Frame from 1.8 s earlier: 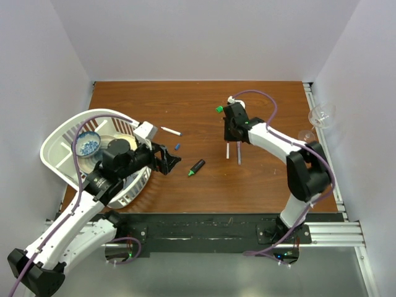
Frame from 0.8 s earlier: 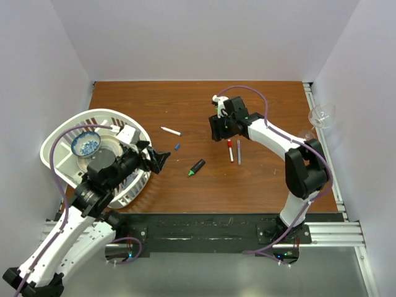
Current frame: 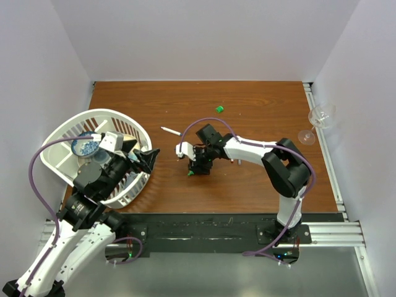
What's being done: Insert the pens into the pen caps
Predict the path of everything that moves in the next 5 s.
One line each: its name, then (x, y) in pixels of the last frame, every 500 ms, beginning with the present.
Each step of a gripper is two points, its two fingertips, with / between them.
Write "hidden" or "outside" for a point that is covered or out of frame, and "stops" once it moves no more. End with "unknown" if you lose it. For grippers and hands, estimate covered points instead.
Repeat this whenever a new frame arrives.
black highlighter with green tip: (197, 168) hidden hidden (205, 158) (202, 146) (197, 143) (194, 142) (194, 142) (190, 143) (179, 141) (173, 141)
robot's left gripper: (137, 140)/(158, 148) (135, 140)/(156, 147) (139, 140)/(159, 147) (151, 143)/(169, 149) (170, 143)/(184, 148) (185, 144)/(194, 147) (191, 145)/(199, 148) (196, 145)/(197, 145) (193, 145)/(194, 146) (178, 143)/(180, 144) (170, 144)/(173, 146)
robot's right gripper: (197, 174)/(196, 162) (195, 170)/(195, 165) (196, 169)/(198, 165) (200, 160)/(205, 157) (199, 142)/(204, 141) (193, 139)/(198, 140) (191, 137)/(196, 138) (191, 139)/(196, 140) (195, 130)/(205, 131) (223, 95)/(236, 97) (221, 102)/(232, 104)

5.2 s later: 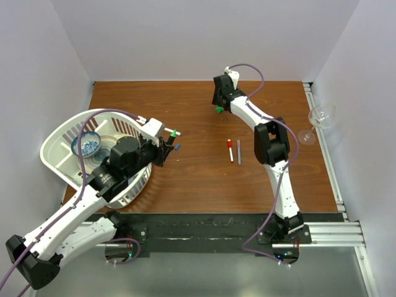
black highlighter with green tip: (170, 140) (169, 140) (169, 140) (166, 139) (162, 139) (161, 139) (160, 139) (160, 139) (161, 139) (169, 143) (178, 148)
green cap: (220, 110) (219, 110) (219, 112) (217, 121) (212, 144) (212, 148) (212, 148) (211, 148) (210, 148) (213, 147) (209, 137)
robot's left gripper: (170, 144)/(172, 146) (170, 144)/(172, 145) (169, 144)/(171, 145) (167, 142)/(169, 144) (164, 142)/(166, 143) (162, 142)/(164, 143) (161, 142)/(164, 143) (161, 142)/(164, 143) (162, 143)/(165, 144) (172, 147)/(174, 148) (180, 152)/(182, 153)
robot's right gripper: (219, 101)/(229, 103) (219, 105)/(227, 106) (218, 107)/(224, 107) (216, 115)/(221, 115) (209, 141)/(215, 140) (210, 144)/(220, 143) (207, 145)/(216, 145) (207, 145)/(215, 144) (208, 145)/(213, 145) (216, 153)/(221, 152) (209, 130)/(214, 130)

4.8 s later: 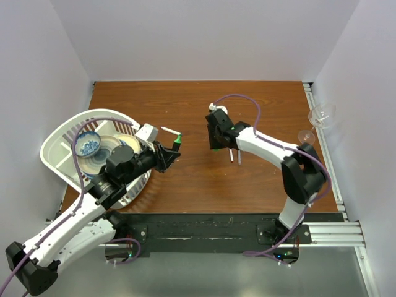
black highlighter with green tip: (175, 147) (181, 149) (182, 149) (183, 149) (186, 156) (185, 153) (184, 160) (186, 169) stops
green cap: (215, 147) (201, 126) (188, 129) (185, 138) (187, 144) (187, 141) (188, 149) (191, 162) (192, 164) (193, 165) (192, 161)
robot's left gripper: (177, 151)/(179, 152) (184, 152)/(185, 153) (185, 151)/(187, 152) (185, 151)/(187, 152) (188, 156)/(190, 157) (186, 150)/(187, 151) (187, 162)/(188, 164) (187, 176)/(188, 178) (189, 179)/(190, 181) (191, 178)/(191, 180) (190, 172)/(190, 174)
robot's right gripper: (213, 145)/(218, 144) (198, 120)/(203, 121) (186, 123)/(190, 123) (183, 132)/(187, 132) (187, 140)/(192, 141) (184, 147)/(194, 147) (190, 145)/(201, 135) (194, 162)/(200, 149) (192, 172)/(196, 162) (189, 176)/(193, 167) (187, 167)/(192, 157)

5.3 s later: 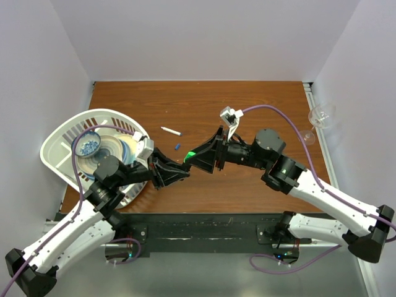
black highlighter with green tip: (186, 167) (187, 165) (189, 171) (192, 176) (189, 170) (186, 164) (181, 156) (176, 149) (175, 147) (175, 148) (176, 151)
green cap: (190, 157) (190, 156) (192, 161) (194, 167) (190, 161) (186, 155) (178, 147) (170, 139) (169, 137) (168, 138) (169, 140)
robot's left gripper: (189, 170)/(189, 172) (189, 168)/(190, 170) (194, 174)/(194, 176) (195, 179)/(195, 181) (193, 179)/(193, 181) (193, 170)/(194, 172) (187, 157)/(188, 160) (184, 150)/(184, 153) (184, 150)/(184, 152) (183, 145)/(184, 152) (182, 143)/(183, 146)
robot's right gripper: (186, 160)/(189, 153) (187, 156)/(187, 156) (189, 165)/(189, 163) (191, 171)/(191, 169) (189, 173)/(190, 171) (186, 165)/(189, 160) (189, 163)/(196, 155) (182, 163)/(184, 156) (179, 161)/(179, 160) (179, 163)/(179, 163) (181, 166)/(181, 165)

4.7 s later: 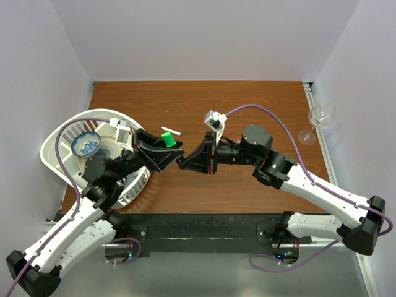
green cap: (168, 139) (169, 141) (170, 142) (170, 143) (171, 143) (172, 145) (174, 147) (171, 145) (167, 141) (163, 137) (166, 140)
robot's left gripper: (182, 142)/(183, 149) (182, 145)/(183, 147) (182, 145)/(183, 147) (179, 140)/(183, 152) (174, 133)/(179, 146) (175, 131)/(180, 143) (179, 138)/(179, 138) (177, 137)/(177, 139) (173, 133)/(173, 134) (170, 131)/(170, 132) (174, 135)/(174, 136)
robot's right gripper: (180, 165)/(180, 164) (180, 168)/(181, 164) (175, 166)/(176, 160) (174, 166)/(174, 164) (175, 167)/(175, 166) (177, 169)/(177, 168) (177, 170)/(177, 168) (176, 164)/(177, 163) (173, 160)/(173, 158) (171, 156)/(171, 154) (172, 159)/(172, 158)

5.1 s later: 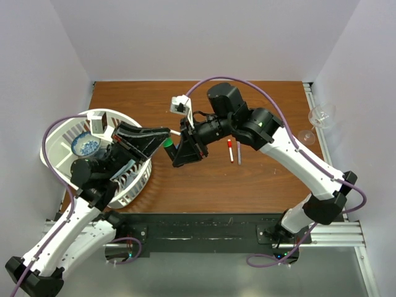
black highlighter with green tip: (172, 150) (172, 152) (173, 154) (177, 153) (181, 152) (184, 152) (186, 153) (185, 138) (183, 134) stops
green cap: (166, 140) (167, 143) (168, 145) (174, 144) (180, 144) (183, 143) (184, 145) (185, 127) (183, 124) (183, 121) (183, 119)
robot's left gripper: (174, 135)/(175, 136) (175, 141)/(176, 142) (176, 139)/(176, 141) (178, 140)/(178, 142) (183, 138)/(184, 140) (190, 136)/(191, 137) (191, 139)/(192, 141) (189, 126)/(193, 134) (191, 127)/(193, 133) (191, 129)/(192, 131) (192, 126)/(193, 128)
robot's right gripper: (172, 159)/(172, 158) (175, 161)/(175, 159) (172, 160)/(172, 158) (173, 160)/(173, 157) (177, 160)/(177, 157) (181, 159)/(181, 157) (183, 162)/(183, 160) (181, 147)/(181, 144) (177, 144)/(178, 142) (178, 148)/(179, 141) (179, 146)/(180, 145)

